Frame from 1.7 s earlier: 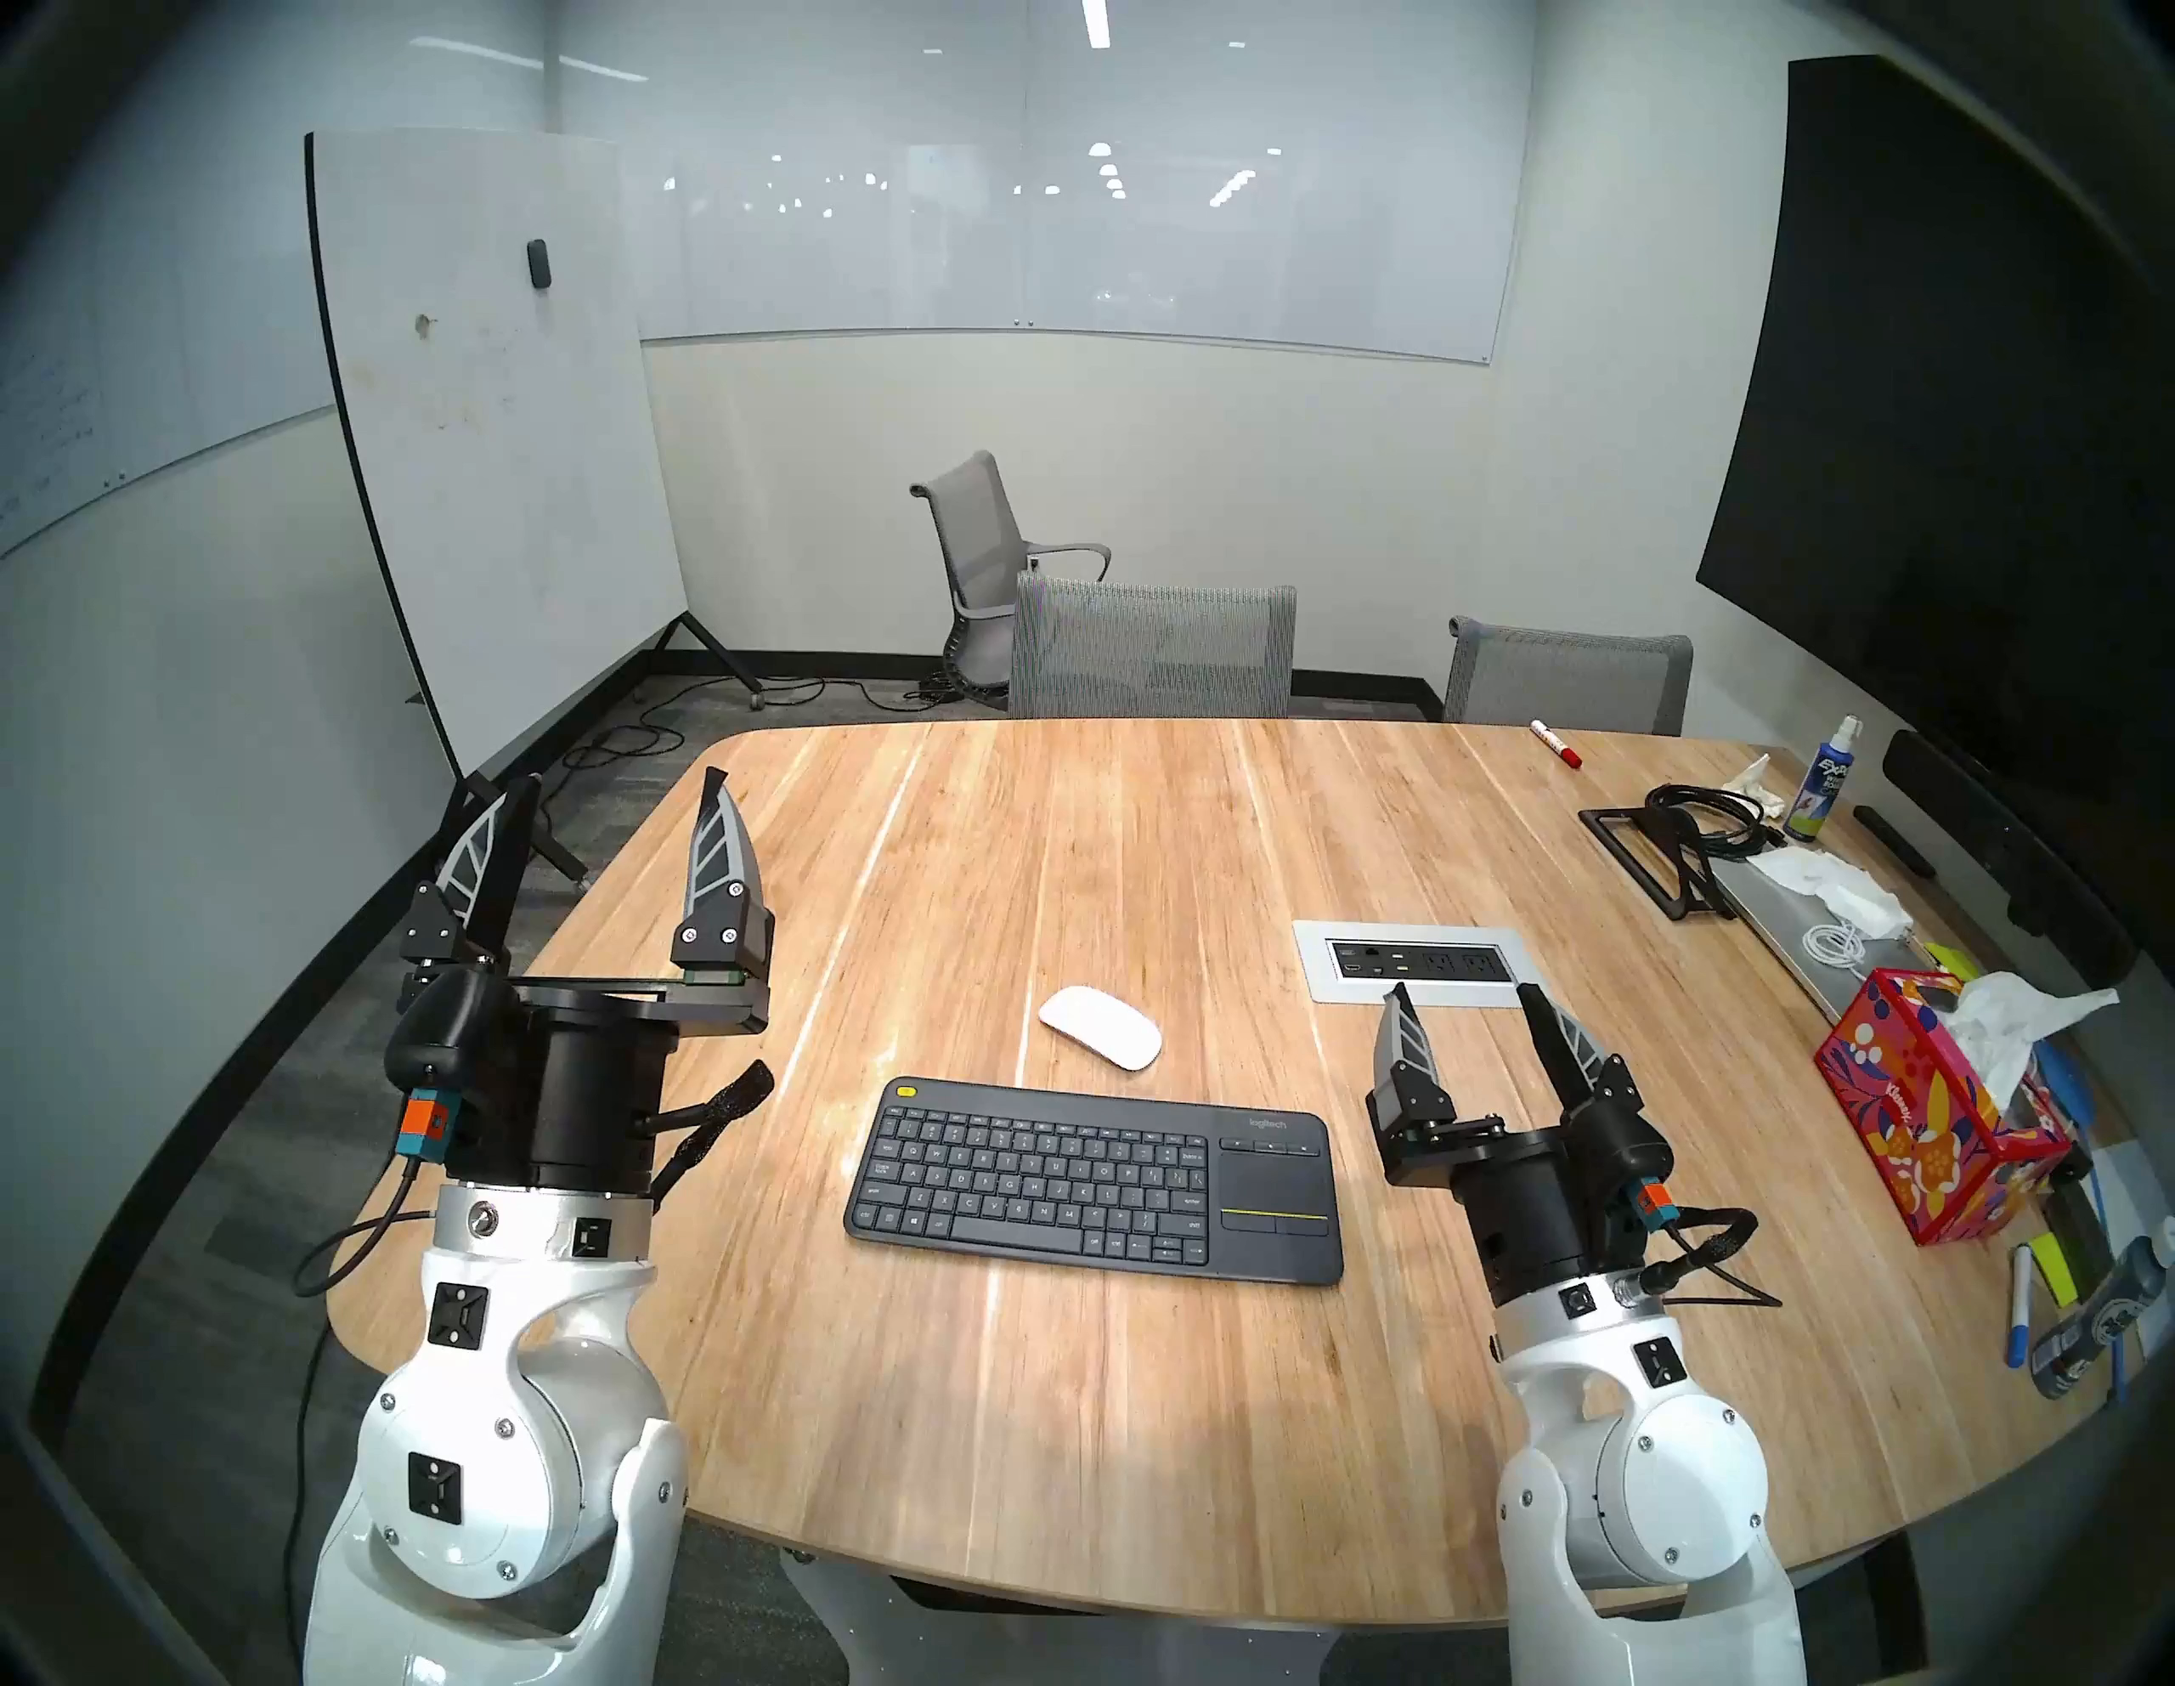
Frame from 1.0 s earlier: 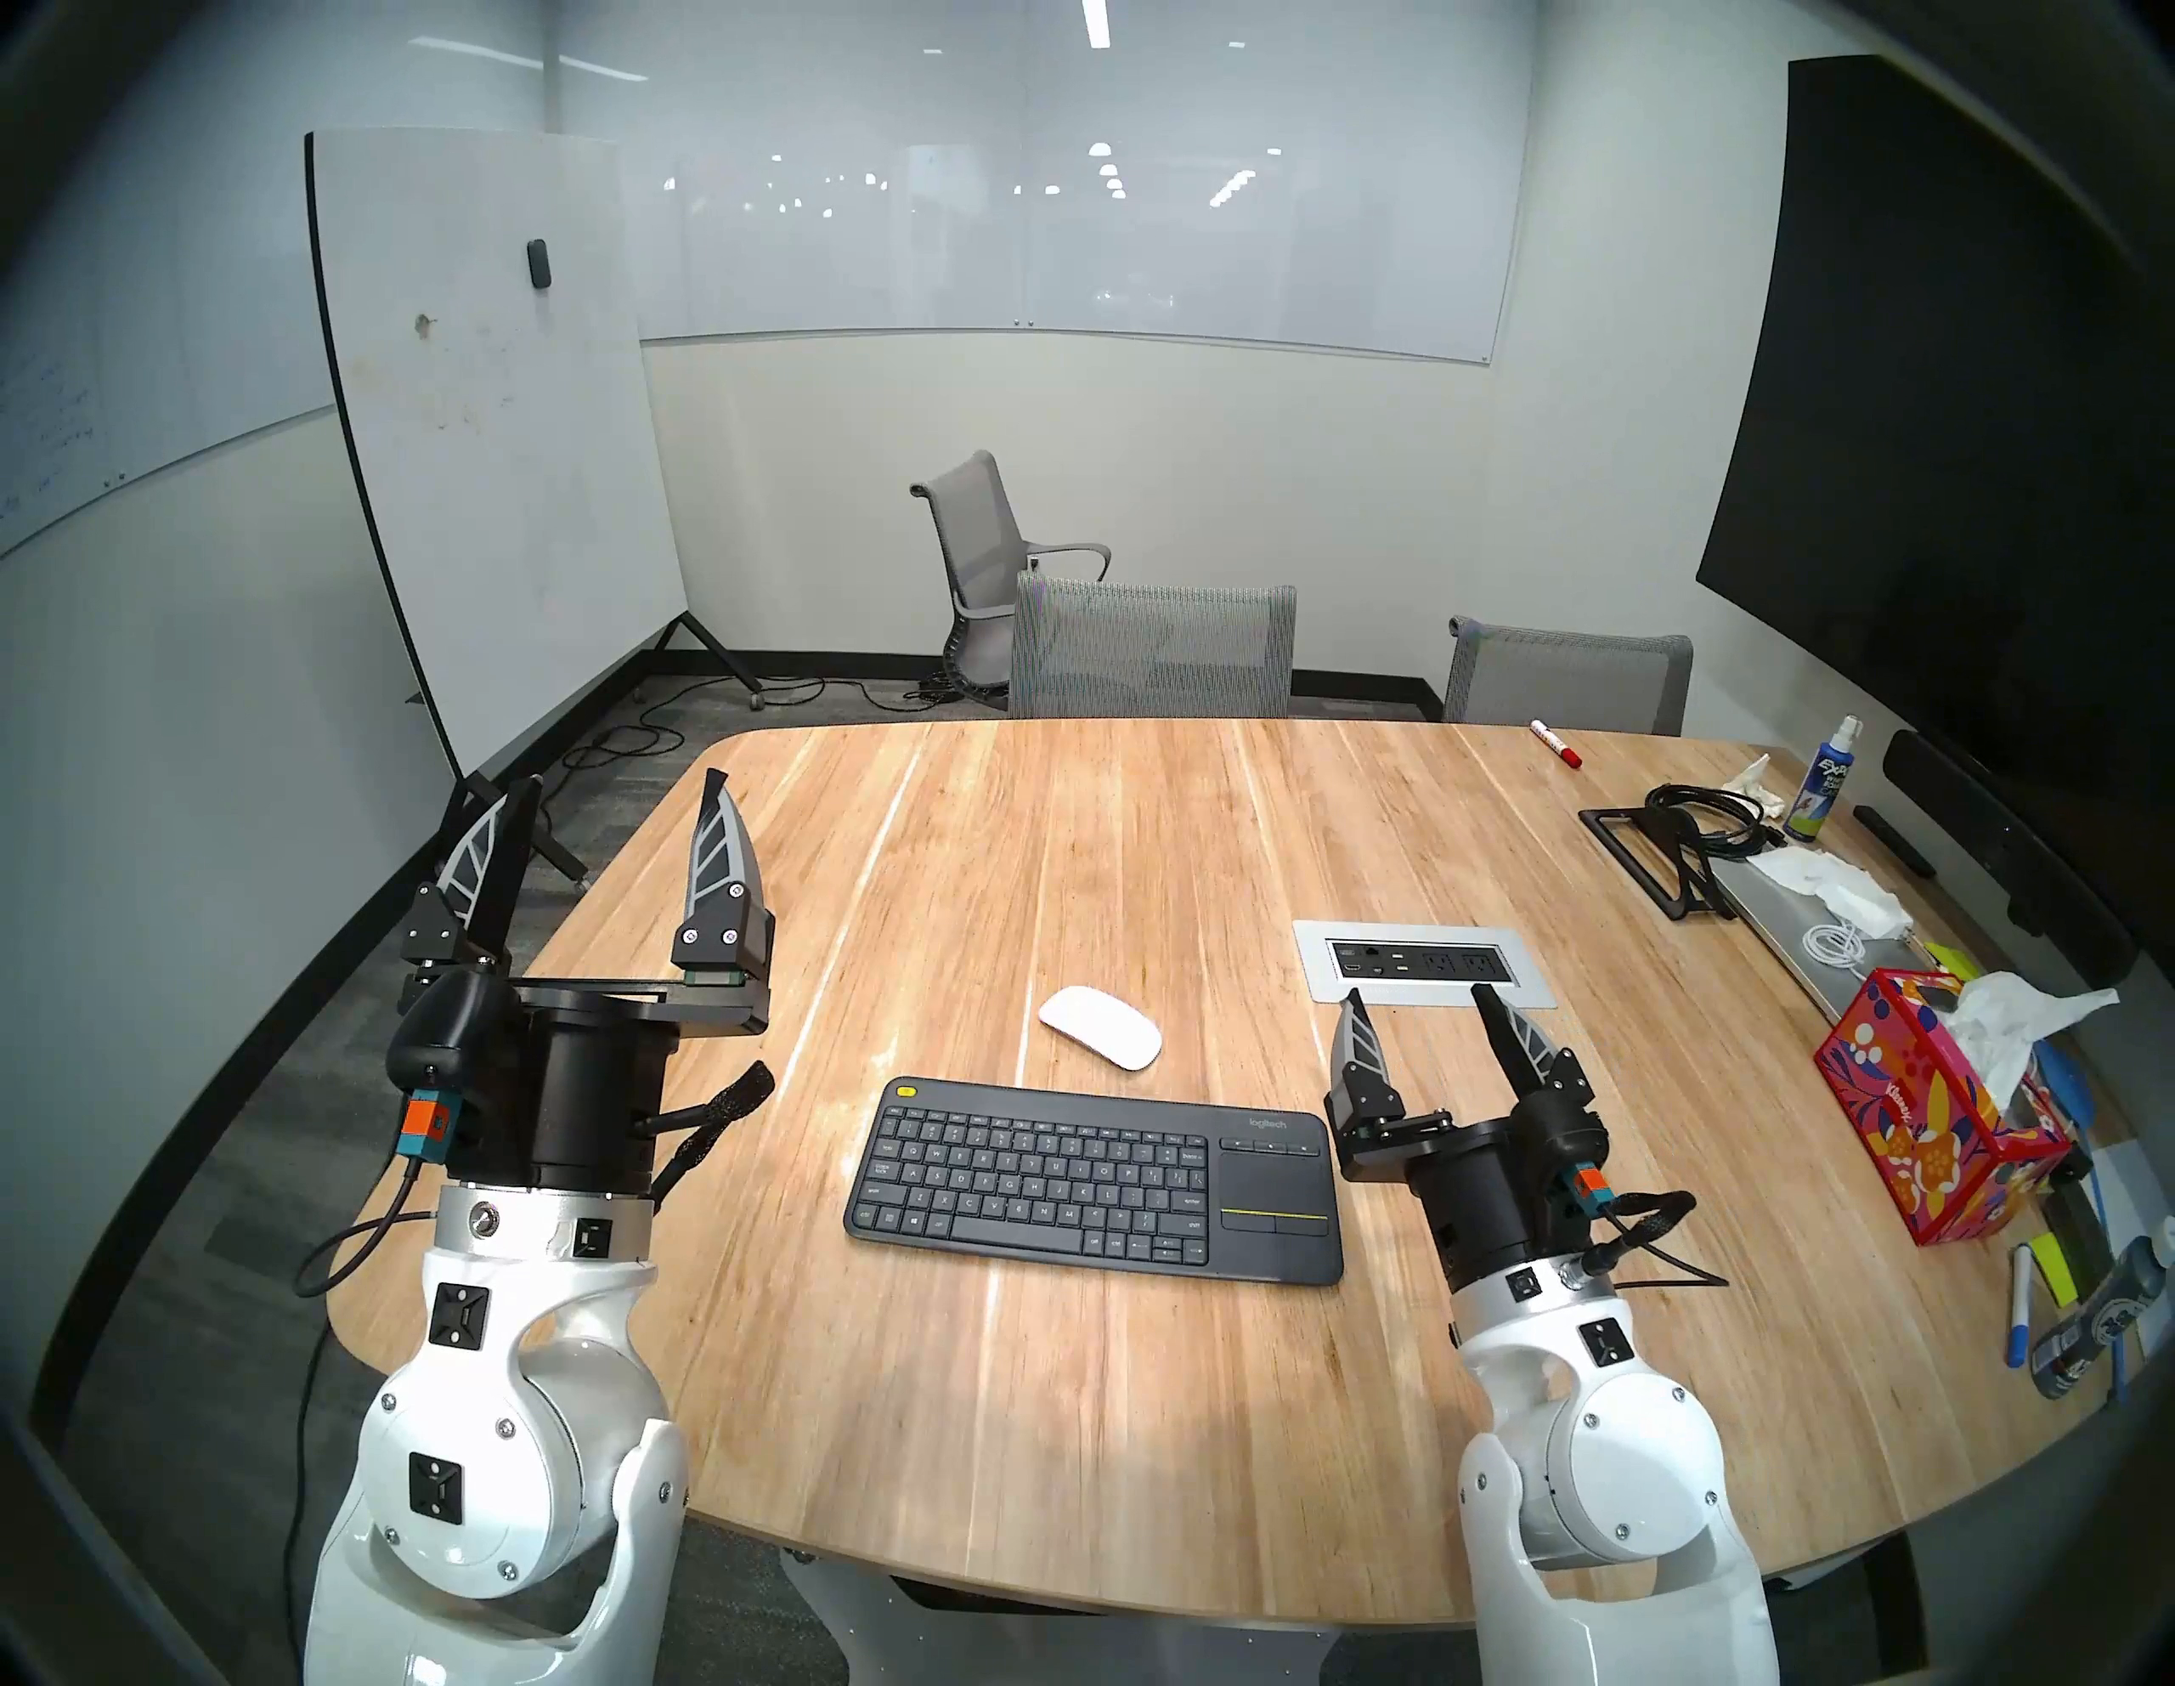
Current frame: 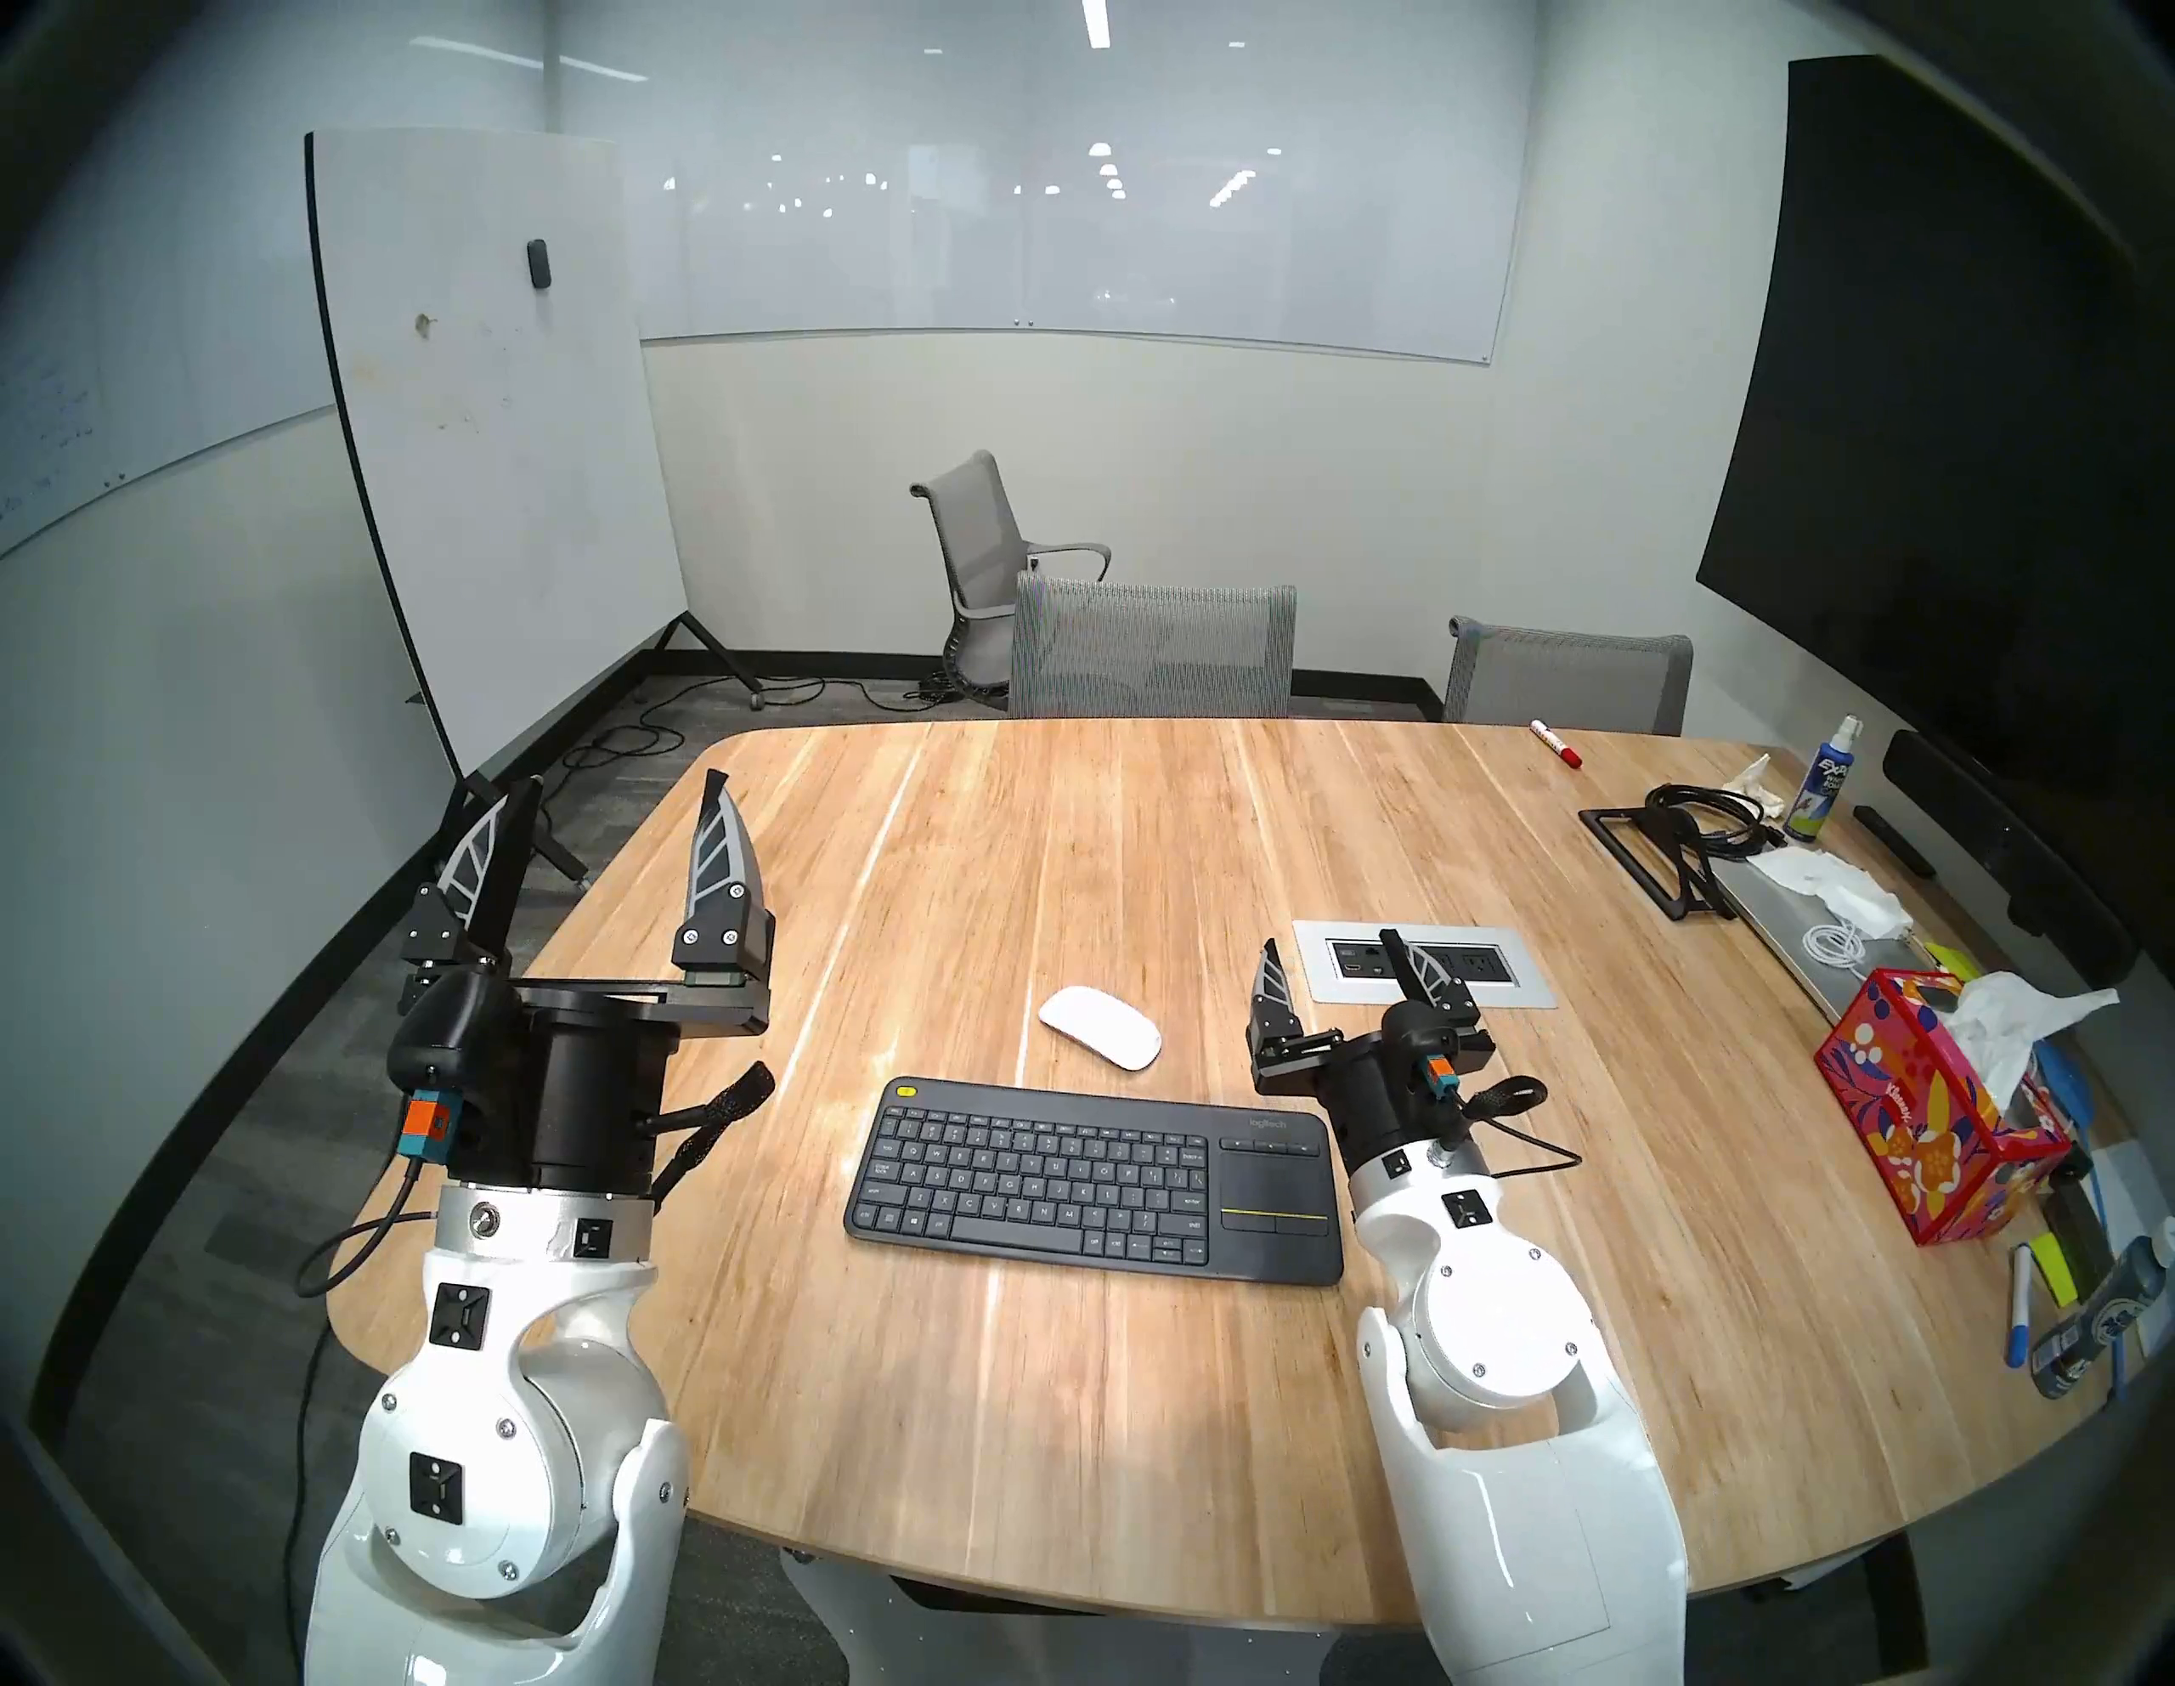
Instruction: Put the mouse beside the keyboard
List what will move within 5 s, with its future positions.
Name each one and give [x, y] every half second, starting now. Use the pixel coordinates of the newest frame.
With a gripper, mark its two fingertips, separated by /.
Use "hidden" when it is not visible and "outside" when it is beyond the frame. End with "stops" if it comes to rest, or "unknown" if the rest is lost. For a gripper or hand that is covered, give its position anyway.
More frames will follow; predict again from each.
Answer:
robot's right gripper: [1379, 931]/[1270, 941] [1353, 894]/[1248, 906] [1320, 855]/[1218, 872] [1296, 832]/[1196, 852] [1280, 841]/[1188, 869] [1234, 871]/[1145, 907] [1256, 906]/[1173, 943] [1222, 895]/[1145, 936] [1191, 926]/[1120, 970] [1145, 953]/[1078, 1000] [1133, 973]/[1069, 1021]

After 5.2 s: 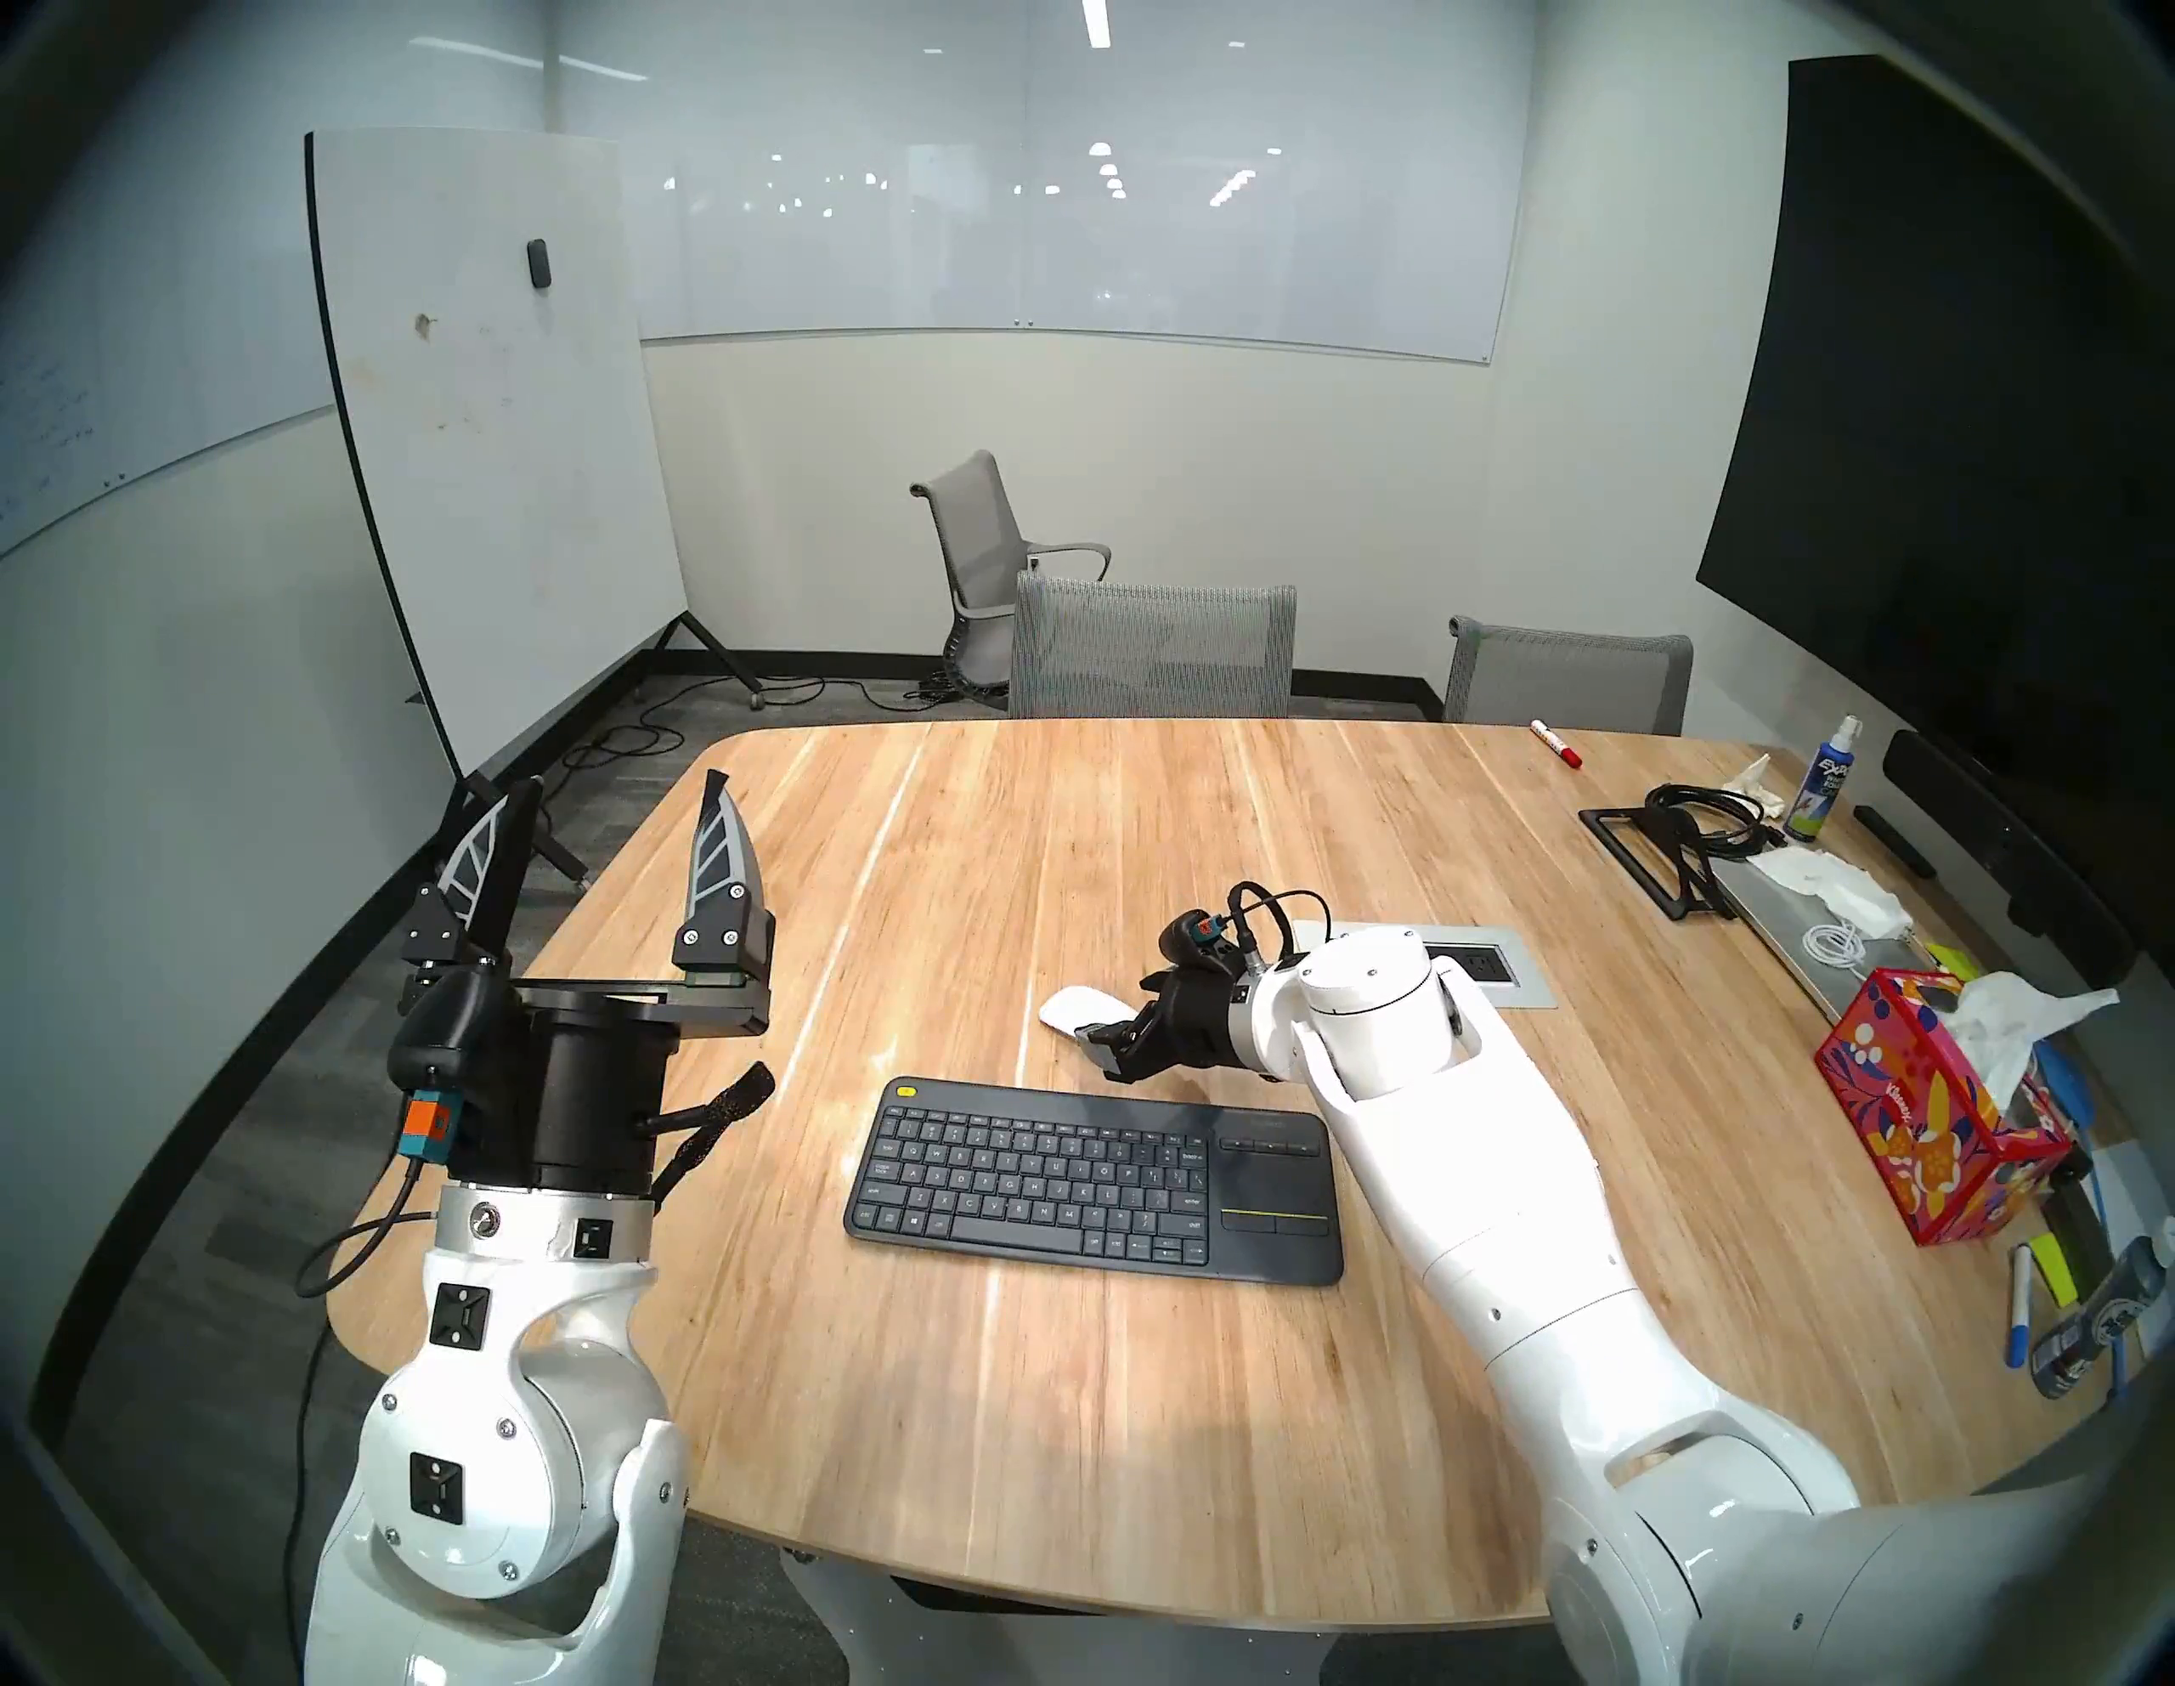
white computer mouse: [1101, 1027] [1101, 1027] [1101, 1027] [1101, 1027] [1105, 1024] [1111, 1019] [1135, 1003] [1186, 967] [1243, 942] [1311, 943] [1363, 959]
robot's right gripper: [1139, 986]/[1076, 1034] [1139, 1000]/[1080, 1048] [1128, 1007]/[1070, 1052] [1118, 992]/[1059, 1035] [1121, 1001]/[1064, 1042] [1120, 996]/[1067, 1036] [1131, 992]/[1102, 1012] [1182, 952]/[1152, 968] [1242, 928]/[1208, 940] [1314, 938]/[1278, 945] [1375, 955]/[1337, 960]

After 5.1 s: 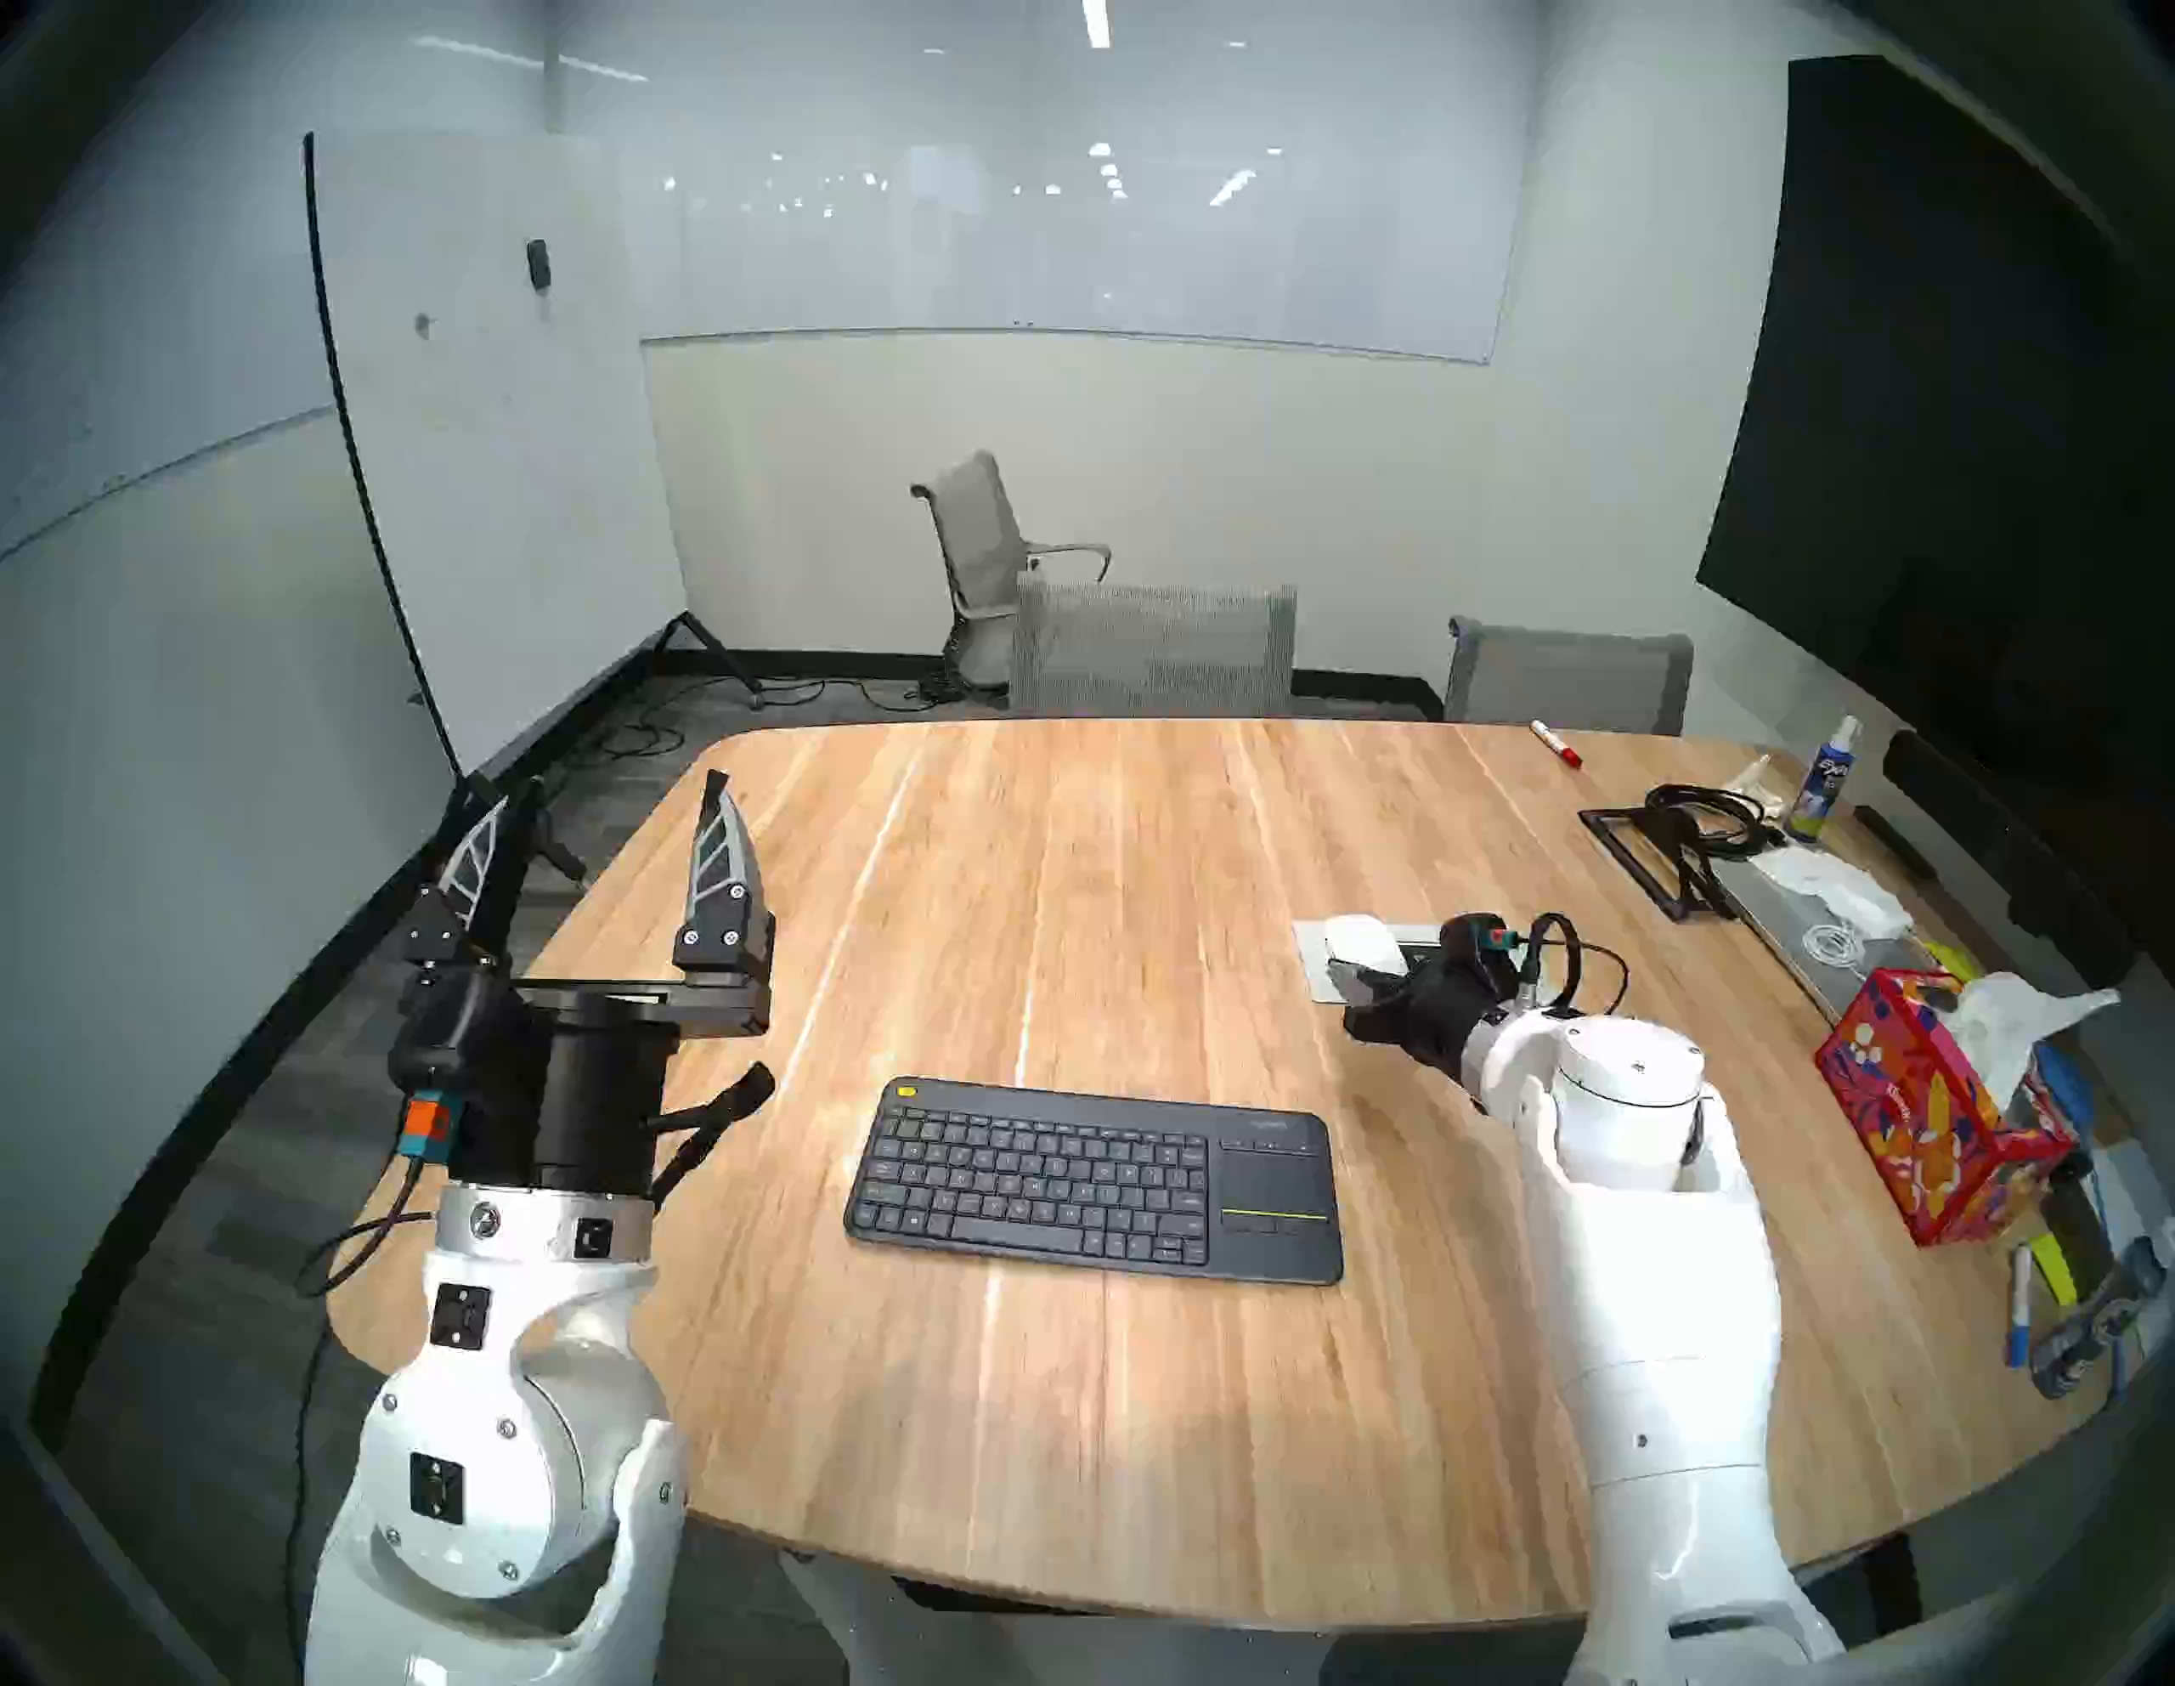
white computer mouse: [1373, 962] [1393, 996] [1404, 1026] [1417, 1055] [1429, 1087] [1427, 1127] [1429, 1155] [1426, 1179] [1423, 1196] stops
robot's right gripper: [1380, 959]/[1340, 964] [1399, 992]/[1356, 995] [1411, 1027]/[1367, 1029] [1422, 1049]/[1377, 1050] [1437, 1084]/[1391, 1085] [1434, 1121]/[1387, 1122] [1443, 1153]/[1396, 1154] [1440, 1174]/[1392, 1176] [1438, 1189]/[1389, 1190] stops

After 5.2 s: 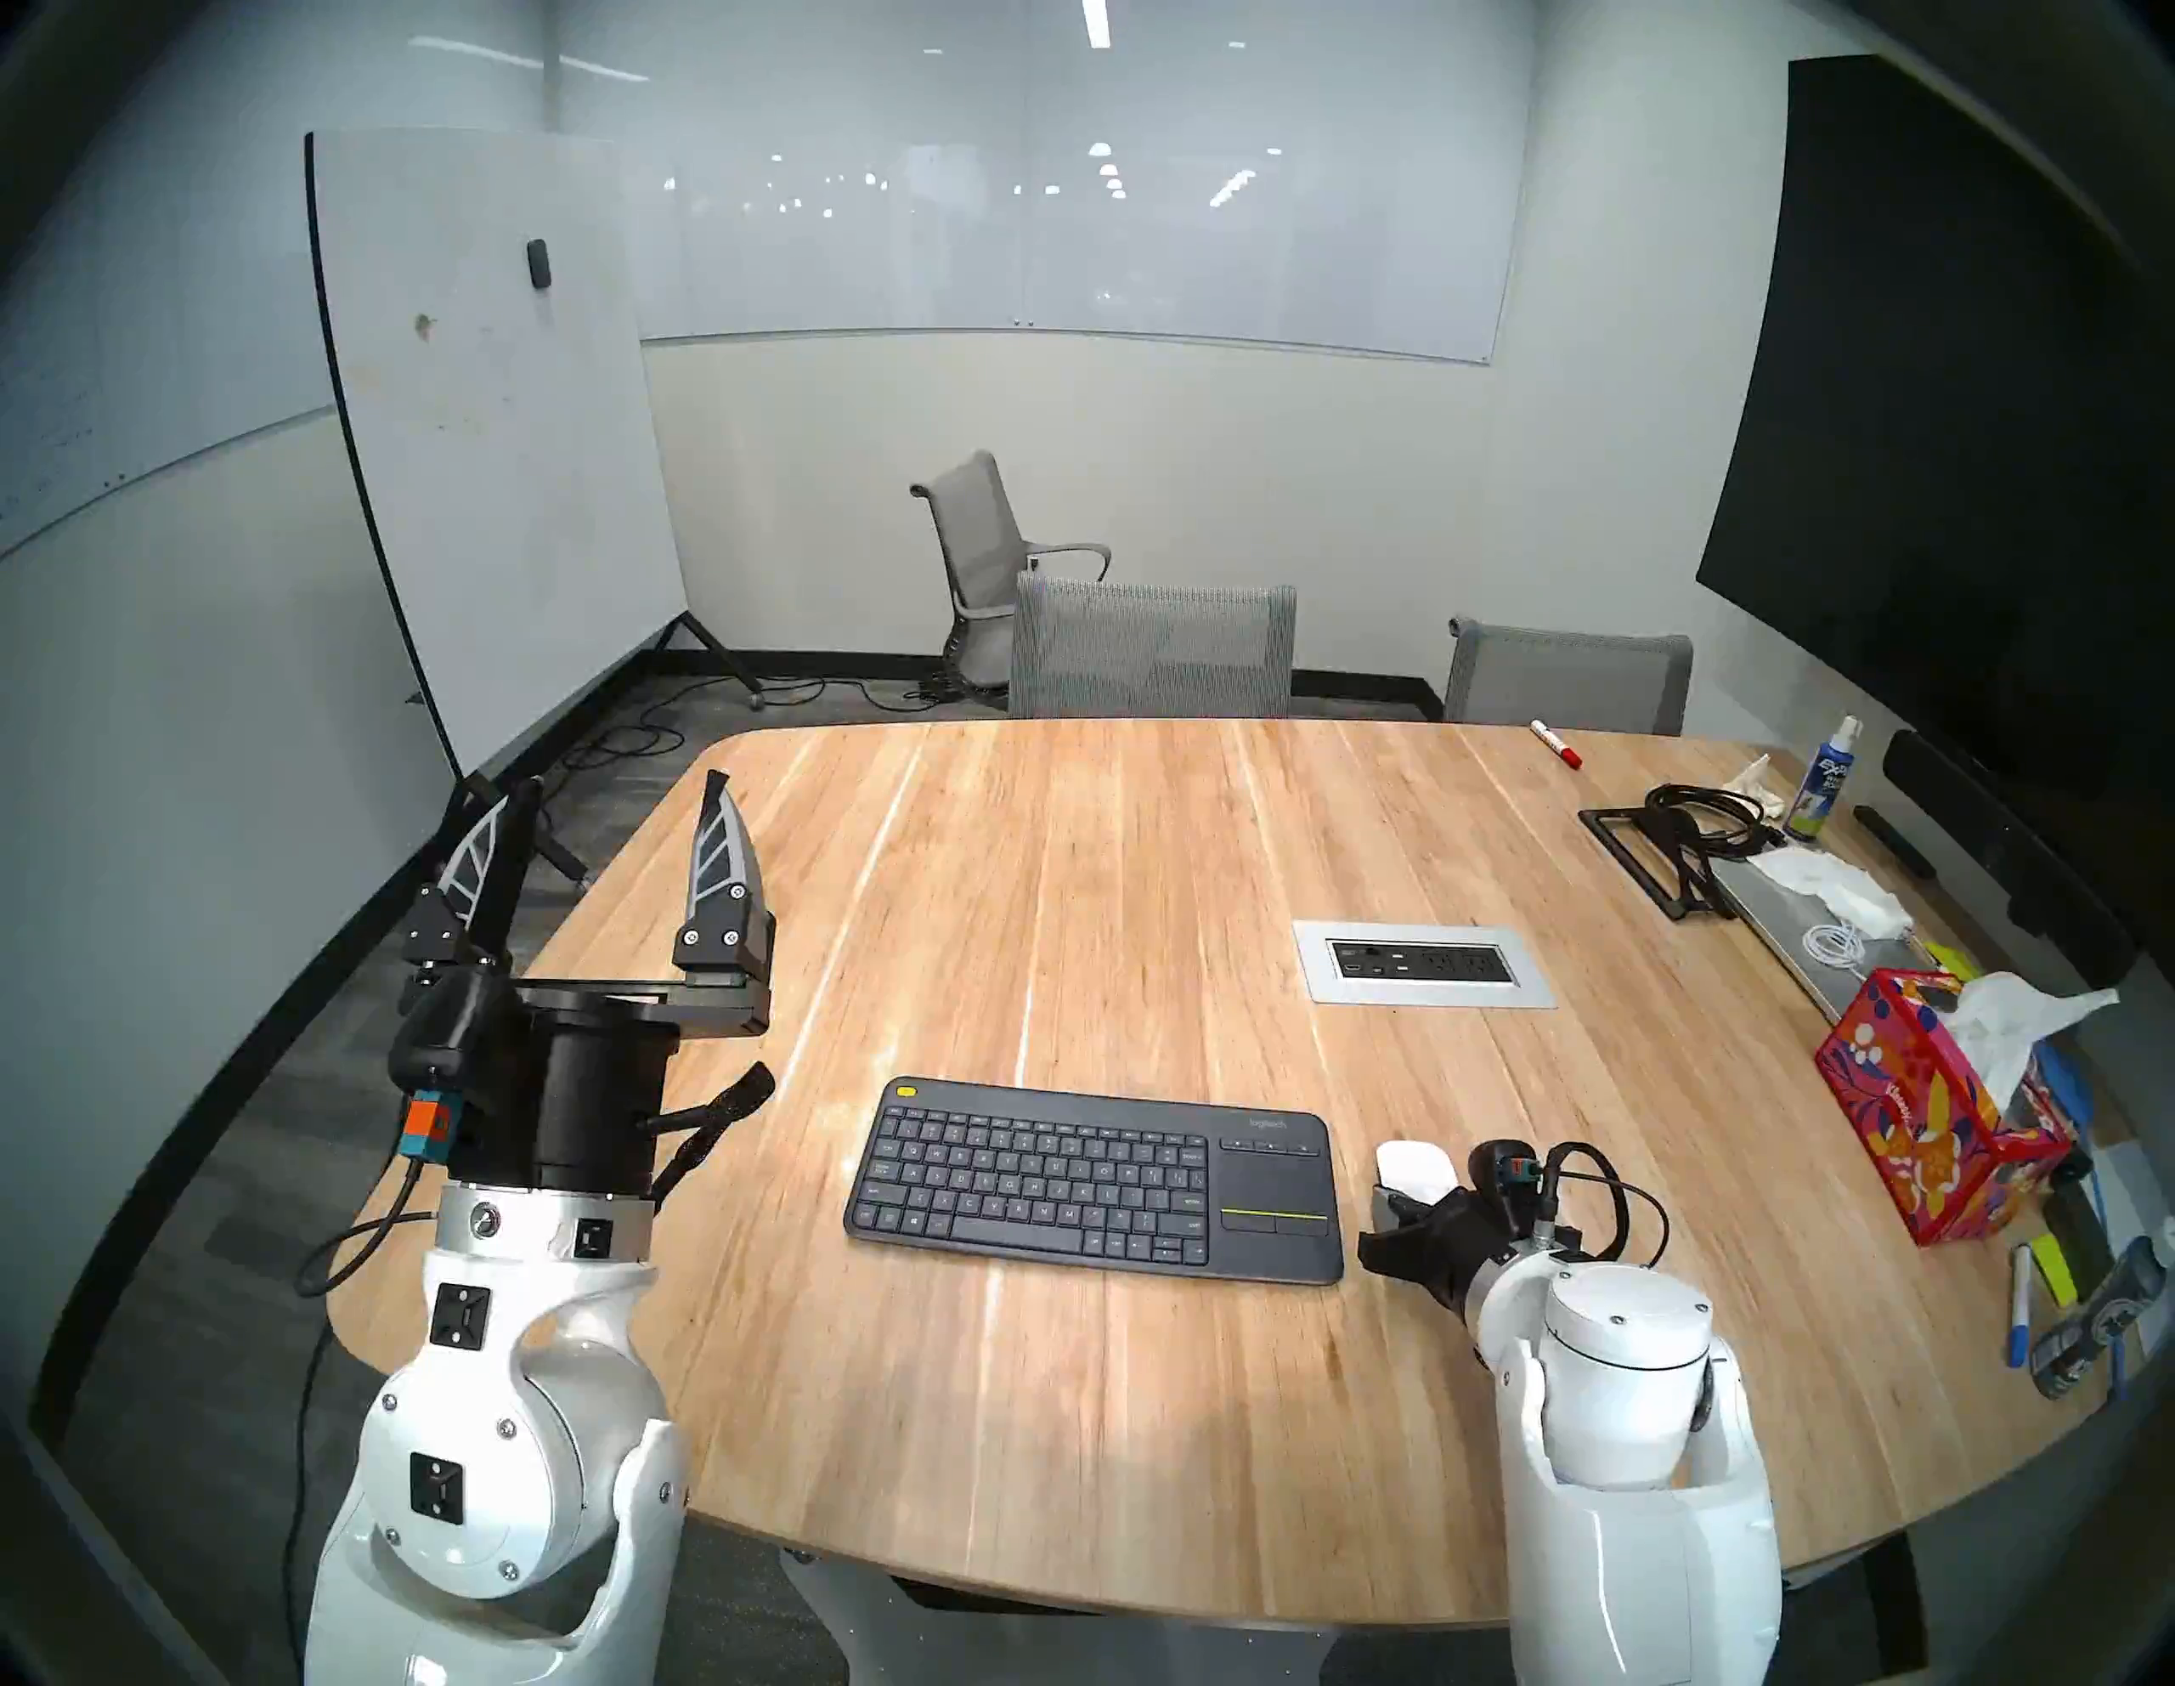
robot's right gripper: [1438, 1193]/[1390, 1193] [1442, 1193]/[1384, 1194] [1458, 1189]/[1363, 1189] [1461, 1178]/[1364, 1178] [1472, 1139]/[1370, 1140] [1482, 1146]/[1373, 1149] [1488, 1166]/[1373, 1175] [1508, 1152]/[1389, 1160] [1554, 1084]/[1426, 1085] [1613, 1082]/[1474, 1090] [1587, 1056]/[1450, 1073]

